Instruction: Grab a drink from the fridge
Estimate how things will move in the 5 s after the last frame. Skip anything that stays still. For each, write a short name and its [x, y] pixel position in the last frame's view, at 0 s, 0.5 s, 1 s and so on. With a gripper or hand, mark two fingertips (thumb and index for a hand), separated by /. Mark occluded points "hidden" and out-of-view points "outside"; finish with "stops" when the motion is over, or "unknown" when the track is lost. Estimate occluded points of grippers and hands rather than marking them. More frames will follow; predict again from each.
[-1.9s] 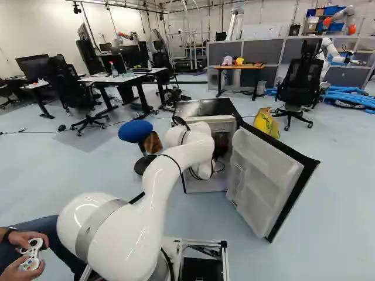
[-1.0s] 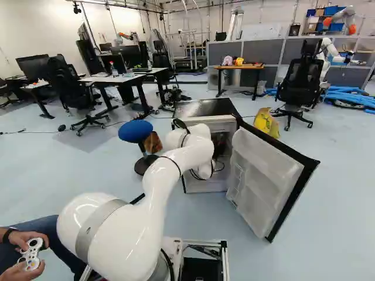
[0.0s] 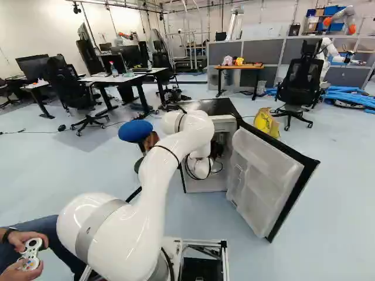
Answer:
red soda can: [213, 145] [212, 146] [210, 147] [208, 148] [204, 148] [199, 148] [195, 146] [194, 143] [193, 139] [193, 135] [193, 129]
robot gripper: [209, 144]/[217, 145] [208, 145]/[217, 145] [205, 145]/[215, 145] [203, 146]/[214, 146] [199, 146]/[210, 146] [194, 146]/[206, 146] [189, 144]/[202, 144] [187, 140]/[201, 140] [187, 136]/[201, 136] [186, 132]/[200, 132] [186, 127]/[200, 127]

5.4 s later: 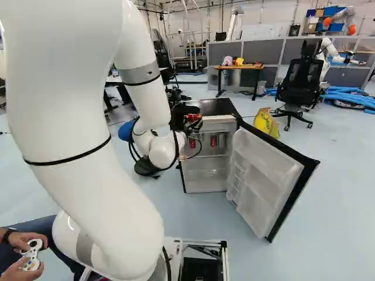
red soda can: [193, 122] [193, 114] [193, 107] [195, 104] stops
robot gripper: [186, 120]/[200, 120] [186, 111]/[200, 111] [187, 105]/[201, 104] [189, 102]/[202, 101] [189, 101]/[202, 101] [191, 101]/[203, 101] [192, 101]/[203, 101] [192, 102]/[203, 101] [192, 102]/[203, 101] [192, 102]/[203, 101] [185, 102]/[208, 101]
hand on the right: [30, 258]/[43, 263] [30, 258]/[43, 263] [30, 258]/[44, 262] [30, 258]/[44, 262] [30, 258]/[44, 262] [29, 258]/[44, 262] [29, 258]/[44, 262] [30, 261]/[44, 262] stops

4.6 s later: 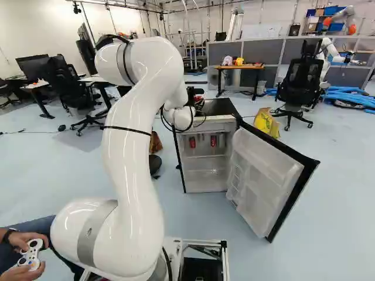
robot gripper: [192, 102]/[203, 101] [184, 102]/[209, 101] [183, 103]/[209, 102] [185, 104]/[211, 104] [186, 105]/[214, 106] [190, 107]/[217, 109] [204, 108]/[228, 114] [216, 108]/[235, 116] [228, 108]/[244, 119] [237, 109]/[253, 123] [245, 112]/[258, 129]
hand on the left: [28, 249]/[47, 248] [23, 252]/[47, 248] stops
hand on the right: [32, 266]/[44, 262] [30, 263]/[44, 262] [29, 255]/[43, 261] [27, 255]/[43, 261] stops

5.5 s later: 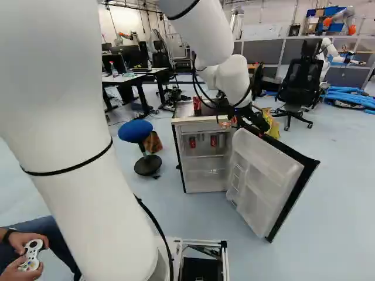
robot gripper: [251, 115]/[262, 135] [259, 116]/[273, 134] [264, 117]/[280, 133] [268, 117]/[286, 134] [267, 116]/[288, 135] [265, 116]/[289, 134] [264, 116]/[290, 134] [264, 118]/[290, 137] [265, 121]/[290, 140] [266, 124]/[290, 144] [266, 127]/[290, 147]

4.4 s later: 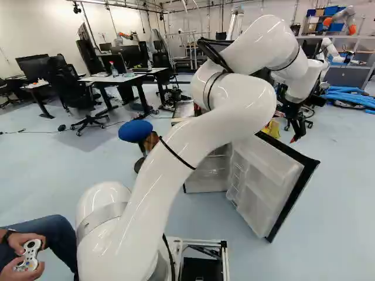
black fridge door with white lining: [268, 179] [268, 179] [268, 179] [263, 181] [253, 183] [241, 184] [229, 182] [220, 180] [214, 177] [212, 174] [208, 170]
robot gripper: [267, 123]/[290, 143] [266, 126]/[290, 146] [264, 129]/[288, 149] [259, 132]/[283, 151] [255, 136]/[277, 152] [249, 138]/[272, 154] [242, 139]/[265, 156] [235, 141]/[257, 157] [227, 143]/[248, 158] [219, 143]/[240, 157] [210, 144]/[232, 157]

